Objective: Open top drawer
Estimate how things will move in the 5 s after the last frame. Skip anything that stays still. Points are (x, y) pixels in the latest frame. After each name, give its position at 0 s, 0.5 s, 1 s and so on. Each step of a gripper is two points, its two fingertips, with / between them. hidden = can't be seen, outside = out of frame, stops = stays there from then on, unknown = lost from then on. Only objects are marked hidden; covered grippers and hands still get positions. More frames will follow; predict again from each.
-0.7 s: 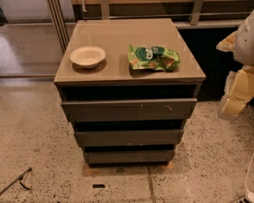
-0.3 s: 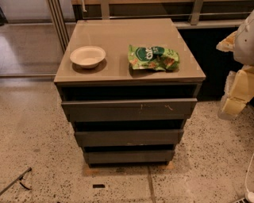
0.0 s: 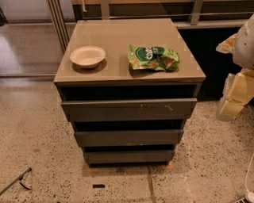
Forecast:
robot gripper: (217, 49)/(222, 119) (201, 67)/(204, 130) (189, 82)/(192, 139) (183, 92)/(187, 146) (180, 98)/(182, 148) (175, 102)/(176, 149) (169, 103)/(170, 148) (167, 99)/(169, 143) (162, 96)/(165, 137) (157, 93)/(162, 133) (155, 93)/(159, 130)

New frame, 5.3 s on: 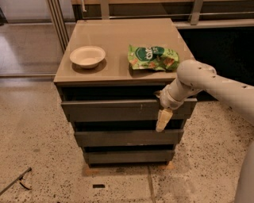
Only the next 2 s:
gray top drawer: (129, 106) (129, 106) (129, 107) (129, 110) (129, 115)
robot gripper: (154, 93)/(158, 130) (154, 94)/(159, 132) (155, 95)/(160, 134) (156, 100)/(162, 140) (158, 105)/(166, 146)

